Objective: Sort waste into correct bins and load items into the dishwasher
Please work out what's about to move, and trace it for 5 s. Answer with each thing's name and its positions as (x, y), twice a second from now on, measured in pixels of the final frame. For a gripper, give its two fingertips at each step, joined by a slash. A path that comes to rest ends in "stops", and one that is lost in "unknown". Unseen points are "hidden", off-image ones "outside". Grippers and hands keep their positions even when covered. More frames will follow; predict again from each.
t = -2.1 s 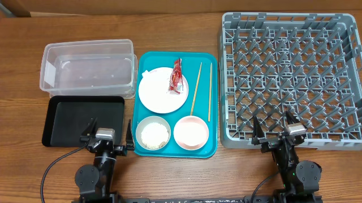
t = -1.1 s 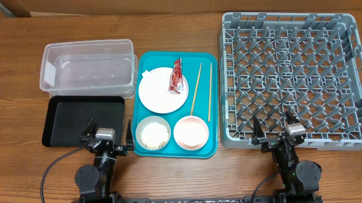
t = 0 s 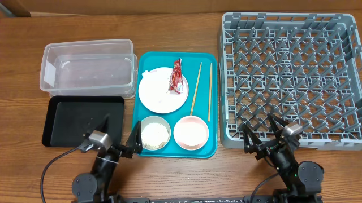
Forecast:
white cup: (191, 133) (191, 133) (191, 133) (190, 124) (189, 112) (189, 101) (196, 104) (232, 109) (244, 121) (243, 126) (243, 126)
robot's left gripper: (111, 113)/(138, 121) (116, 109)/(142, 116) (151, 115)/(171, 116) (180, 129)/(185, 131) (176, 101)/(176, 101) (179, 98)/(179, 98) (180, 99)/(181, 101) (153, 104)/(172, 105) (153, 104)/(174, 107) (149, 111)/(170, 111) (164, 125)/(173, 124)
robot's right gripper: (244, 124)/(268, 113) (255, 112)/(281, 109) (252, 96)/(279, 98) (252, 97)/(279, 100) (249, 98)/(275, 99) (201, 112)/(210, 90) (193, 115)/(196, 100) (239, 97)/(253, 98) (239, 120)/(259, 126) (233, 95)/(259, 103) (237, 91)/(265, 98)

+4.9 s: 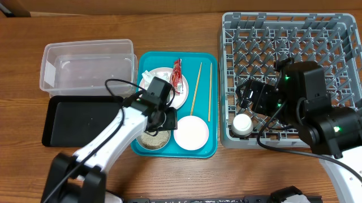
grey bowl: (153, 133) (148, 128) (130, 110) (119, 112) (109, 107) (112, 107) (128, 112) (146, 125) (153, 137) stops
red wrapper: (176, 77) (176, 77) (176, 77) (176, 77) (176, 77) (176, 77) (176, 77) (176, 77) (176, 77) hidden (165, 63)
white rice: (154, 135) (149, 130) (128, 114) (105, 132) (103, 128) stops
robot's left gripper: (162, 125)/(175, 123) (164, 127)/(164, 127) (137, 105)/(137, 105) (114, 104)/(114, 104) (103, 102)/(103, 102) (102, 102)/(102, 102) (134, 114)/(134, 114) (165, 133)/(165, 133) (160, 101)/(178, 101) (169, 87)/(181, 88) (168, 85)/(168, 85)

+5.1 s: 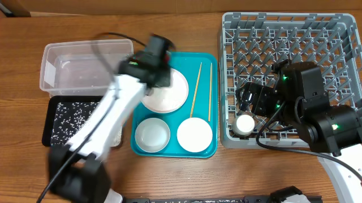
red wrapper: (165, 63) (110, 78) (106, 76) (102, 75) (106, 78) hidden (113, 74) stops
crumpled white napkin: (156, 85) (156, 85) (156, 85) (156, 85) (92, 78) hidden (87, 76) stops
robot's left gripper: (155, 76)/(155, 76) (109, 74)/(125, 69) (149, 83)/(168, 85) (156, 83)/(156, 83) (88, 73)/(105, 68) (118, 79)/(135, 78) (93, 102)/(135, 109) (82, 94)/(123, 96) (102, 105)/(138, 113) (116, 114)/(146, 122) (119, 118)/(148, 125)

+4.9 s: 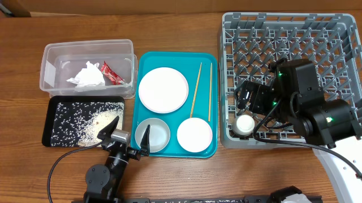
pink bowl: (195, 135) (195, 135) (195, 135) (195, 135) (193, 140) (234, 78) (298, 55) (303, 68) (299, 73) (296, 77) (274, 80)
robot's right gripper: (236, 93)/(265, 100) (232, 88)/(258, 94) (189, 131)/(205, 124) (198, 123)/(209, 116) (208, 130)/(208, 130) (260, 69)/(260, 69) (321, 73)/(321, 73) (309, 81)/(309, 81) (303, 79)/(303, 79) (306, 86)/(306, 86) (285, 90)/(291, 91)

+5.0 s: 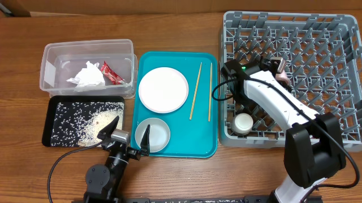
grey bowl: (152, 135) (152, 135) (152, 135) (153, 136) (167, 127) (225, 74) (312, 55) (320, 57) (302, 63) (279, 70) (274, 71)
pink bowl: (274, 80) (271, 78) (266, 101) (262, 103) (262, 103) hidden (262, 103) stops
robot's right gripper: (285, 90)/(291, 91) (280, 87)/(296, 92) (197, 88)/(217, 88) (166, 138)/(178, 137) (175, 137)/(175, 137) (227, 92)/(227, 92) (329, 65)/(329, 65) (324, 66)/(325, 66) (303, 68)/(303, 68) (262, 74)/(274, 74) (192, 83)/(206, 84)

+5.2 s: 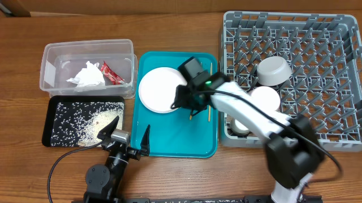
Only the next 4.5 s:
pale pink plate: (163, 90) (157, 105) (208, 50) (221, 47) (225, 55) (229, 64) (237, 62) (247, 56) (251, 58) (255, 59)
robot's right gripper: (176, 101)/(188, 103) (181, 112)/(181, 112) (222, 64)/(223, 64) (293, 41)/(294, 41) (262, 56)/(273, 56) (201, 83)/(215, 79) (186, 104)/(197, 103) (232, 51)/(243, 52) (187, 88)/(201, 87) (196, 111)/(196, 111)

